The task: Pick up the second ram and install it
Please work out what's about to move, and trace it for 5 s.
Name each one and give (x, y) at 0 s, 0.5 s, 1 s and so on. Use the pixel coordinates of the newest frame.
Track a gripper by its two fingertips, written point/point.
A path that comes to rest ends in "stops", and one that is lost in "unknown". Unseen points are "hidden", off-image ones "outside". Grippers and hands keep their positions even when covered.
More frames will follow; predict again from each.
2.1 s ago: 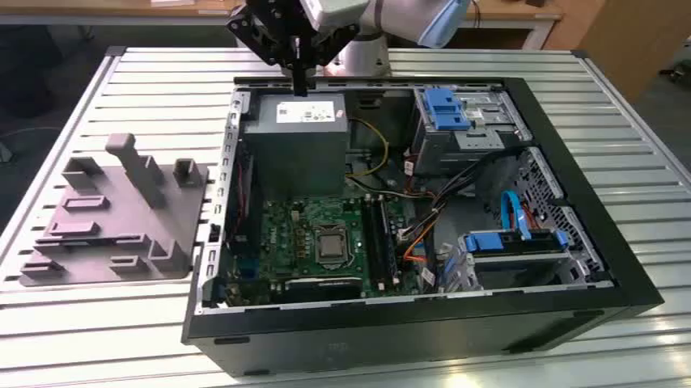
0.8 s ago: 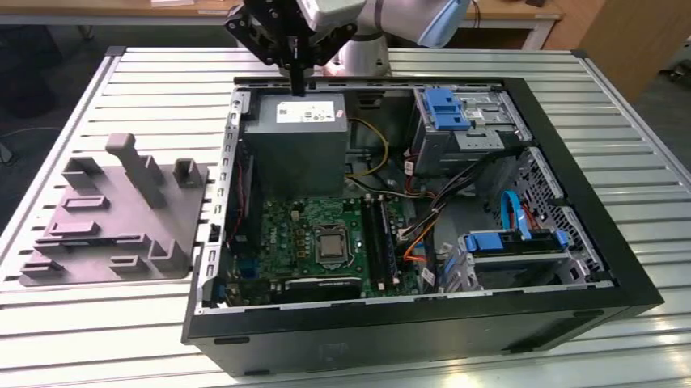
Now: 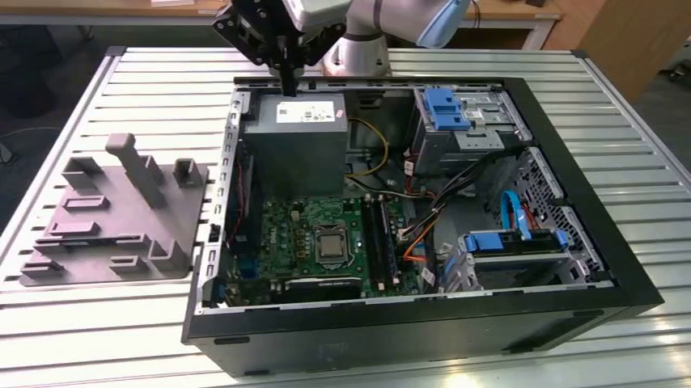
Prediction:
gripper: (294, 100)/(294, 100) (289, 100)/(289, 100) (284, 100)/(284, 100) (278, 100)/(278, 100) (271, 100)/(271, 100) (265, 100)/(265, 100) (259, 100)/(259, 100) (254, 100)/(254, 100) (249, 100)/(249, 100) (244, 100)/(244, 100) (240, 100)/(239, 100)

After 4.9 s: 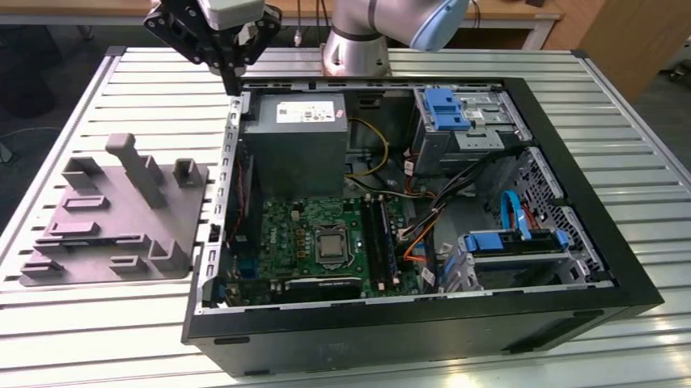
gripper: (241, 100)/(240, 100) (236, 100)/(236, 100) (231, 100)/(231, 100) (225, 100)/(225, 100) (220, 100)/(220, 100) (214, 100)/(214, 100) (209, 100)/(209, 100) (202, 101)/(202, 101) (195, 101)/(195, 101) (186, 101)/(186, 101) (179, 101)/(179, 101)

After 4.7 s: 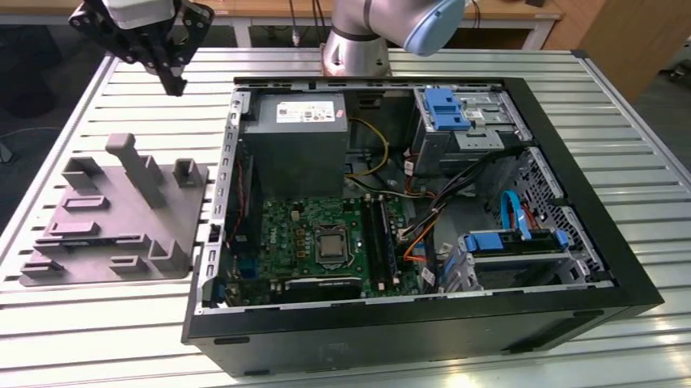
gripper: (183, 101)/(183, 101) (176, 102)/(176, 102) (168, 102)/(168, 102) (161, 102)/(161, 102) (160, 102)/(160, 102) (159, 102)/(159, 102) (157, 103)/(156, 103) (151, 103)/(151, 103) (144, 104)/(144, 104) (138, 104)/(138, 104) (133, 105)/(133, 105)

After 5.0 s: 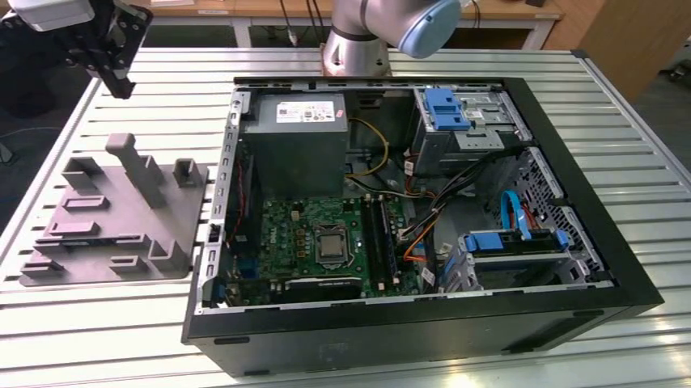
gripper: (133, 105)/(133, 105) (130, 105)/(130, 105) (130, 105)/(130, 105) (130, 105)/(130, 105) (127, 105)/(127, 105) (119, 106)/(119, 106) (109, 108)/(108, 108) (97, 110)/(97, 110) (85, 112)/(85, 112) (76, 114)/(76, 114) (71, 117)/(71, 117)

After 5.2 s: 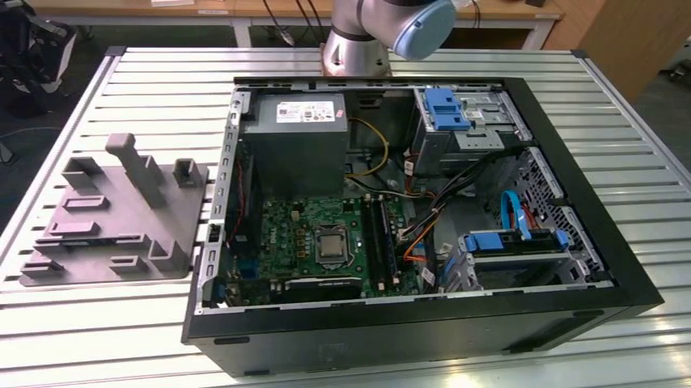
gripper: (70, 119)/(69, 119) (67, 123)/(67, 123) (65, 129)/(64, 129) (62, 136)/(62, 136) (59, 146)/(59, 146) (56, 156)/(56, 156) (54, 166)/(53, 166) (53, 176)/(53, 176) (56, 183)/(56, 183) (60, 190)/(60, 190) (62, 195)/(61, 195)

